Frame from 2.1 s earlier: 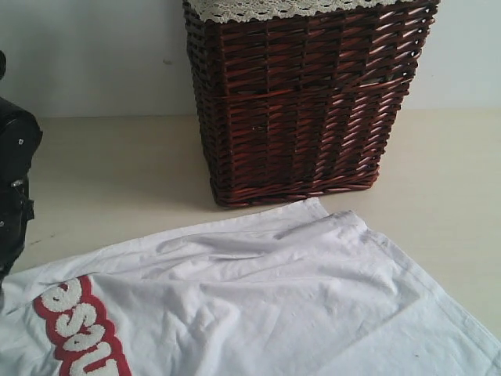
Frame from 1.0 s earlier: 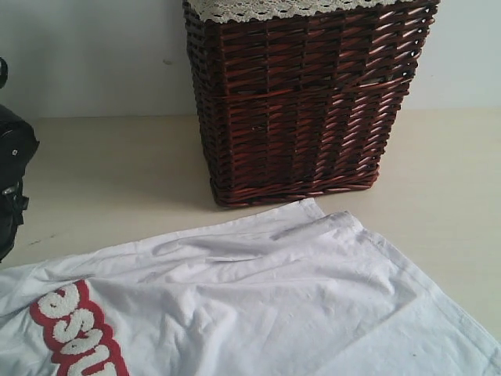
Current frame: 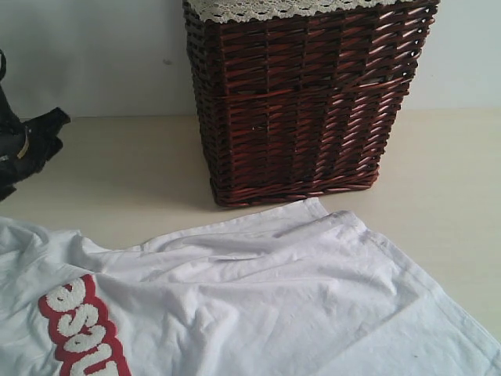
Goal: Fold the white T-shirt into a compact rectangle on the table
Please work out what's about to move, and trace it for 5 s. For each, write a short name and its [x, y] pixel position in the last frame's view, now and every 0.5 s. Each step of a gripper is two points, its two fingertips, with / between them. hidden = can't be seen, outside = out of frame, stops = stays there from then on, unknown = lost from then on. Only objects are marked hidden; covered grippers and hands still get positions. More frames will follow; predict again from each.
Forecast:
white T-shirt with red lettering: [250, 302] [250, 302] [250, 302] [250, 302] [252, 303] [257, 304] [261, 304] [262, 305] [262, 305] [258, 304] [246, 299]
robot's left gripper: [13, 184]/[48, 154] [6, 216]/[30, 202] [26, 221]/[50, 206] [32, 224]/[55, 210] [46, 225]/[47, 224] [19, 288]/[20, 287] [0, 334]/[35, 299] outside outside/[23, 251] [20, 260]/[22, 258] [58, 200]/[59, 199]

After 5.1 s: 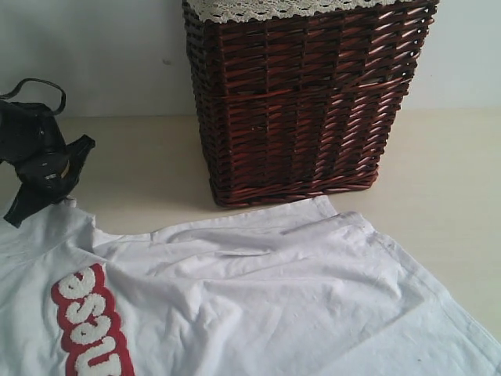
white T-shirt with red lettering: [244, 298] [225, 290] [225, 290] [224, 290] [206, 286] [188, 282] stops
robot's left gripper: [61, 193]/[63, 191] [34, 131]/[73, 114] outside [7, 281]/[7, 280] outside outside outside outside outside outside outside

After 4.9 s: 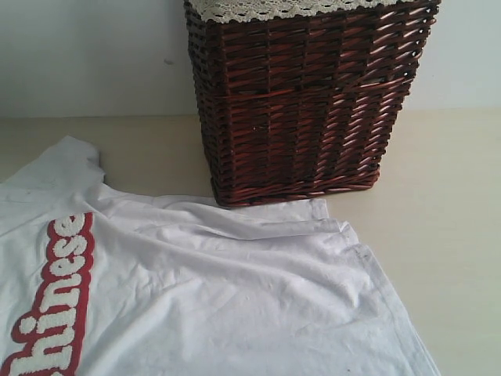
robot's right gripper: outside outside outside outside outside outside outside outside [435, 162]/[435, 162] [371, 213]/[371, 213] [357, 321]/[357, 321]

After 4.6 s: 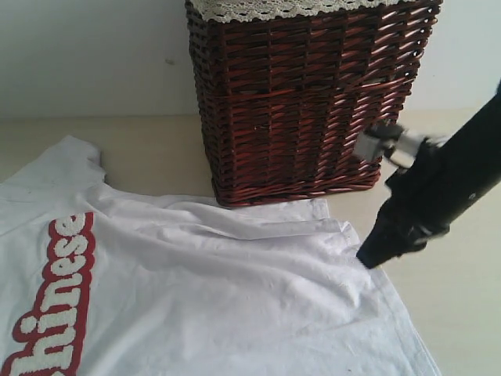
white T-shirt with red lettering: [188, 282] [188, 282] [188, 282] [190, 282] [198, 282] [207, 282] stops
brown wicker basket: [301, 97] [301, 97] [301, 97] [301, 97] [301, 97] [301, 97] [298, 95] [279, 86] [267, 85] stops
robot's right gripper: [360, 255]/[360, 255] [367, 332]/[367, 331] outside [343, 313]/[343, 313] outside [384, 317]/[384, 317] [338, 142]/[338, 142] [298, 116]/[299, 116] [305, 173]/[305, 172] [326, 194]/[326, 194] [333, 192]/[333, 192]

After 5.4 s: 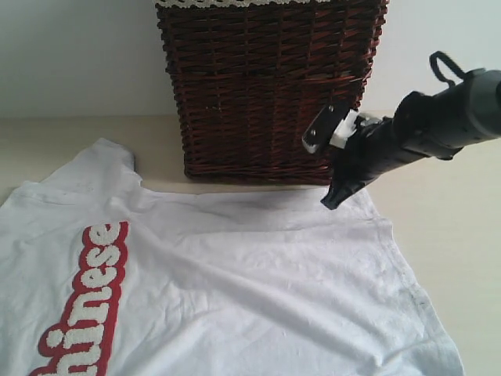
robot's left gripper: outside outside outside outside outside outside outside outside [4, 207]/[6, 209] [23, 225]/[25, 227] [39, 281]/[39, 282]
robot's right gripper: [335, 171]/[335, 170] [350, 231]/[350, 230] [420, 313]/[391, 272] [417, 320]/[393, 255] [422, 336]/[389, 269] stops

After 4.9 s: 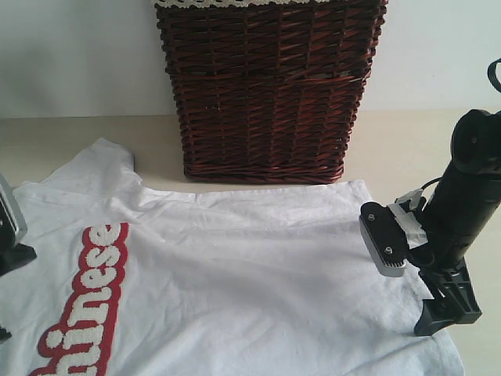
robot's left gripper: [32, 255]/[33, 257] [21, 333]/[22, 334] [2, 199]/[2, 199] outside outside outside outside outside outside outside outside

